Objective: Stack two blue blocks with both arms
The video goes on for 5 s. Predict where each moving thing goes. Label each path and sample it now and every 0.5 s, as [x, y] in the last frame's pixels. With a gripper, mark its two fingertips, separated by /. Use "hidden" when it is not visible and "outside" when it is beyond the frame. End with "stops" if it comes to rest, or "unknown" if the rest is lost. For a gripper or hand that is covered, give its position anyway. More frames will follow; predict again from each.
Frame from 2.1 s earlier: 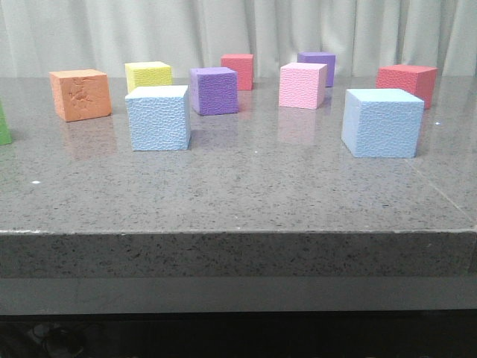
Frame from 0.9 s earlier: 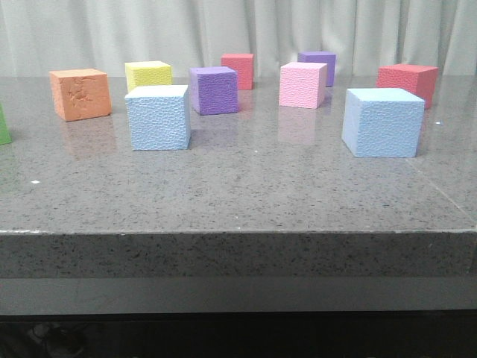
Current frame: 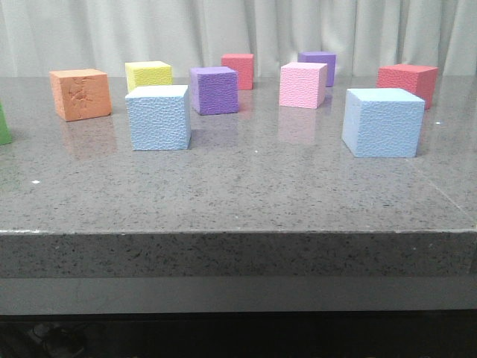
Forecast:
light blue foam block: [382, 122] [382, 122] [382, 122] [382, 122] [383, 121] [372, 102] [324, 76] [284, 116] [275, 126] stops
robot's right gripper: outside outside outside [356, 49]/[419, 55] [337, 113]/[395, 117] [347, 93]/[390, 93] [293, 61]/[305, 50] [260, 130]/[258, 109] [253, 129]/[256, 102] outside outside

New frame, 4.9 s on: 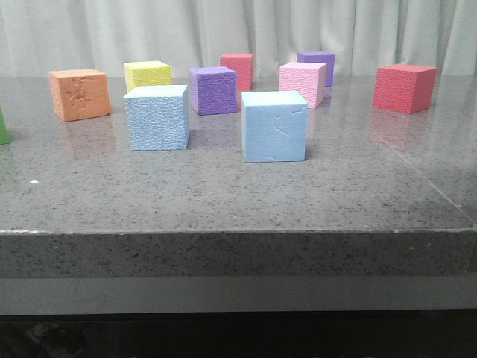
light blue foam block: [158, 117] [158, 117] [158, 117] [158, 117] [158, 117] [174, 79] [214, 41] [266, 34] [276, 50] [274, 55] [273, 61]
robot's left gripper: outside outside outside [109, 42]/[163, 45] [134, 105]/[186, 109] [142, 107]/[179, 112] [207, 21]/[229, 27] [273, 18]/[278, 34] [275, 36]/[276, 54] [272, 40]/[272, 58] [273, 41]/[272, 62]

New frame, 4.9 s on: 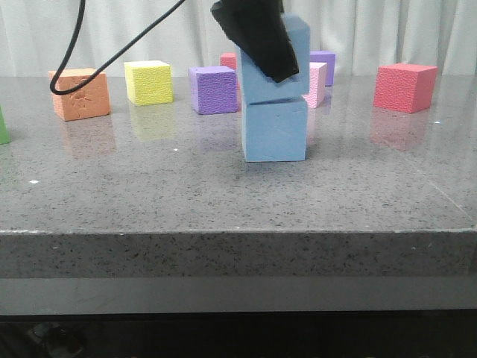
light blue foam block: [273, 60] [273, 69] stops
robot's left gripper: [273, 42]/[272, 63] [273, 37]/[274, 58] outside outside outside outside outside outside outside outside outside

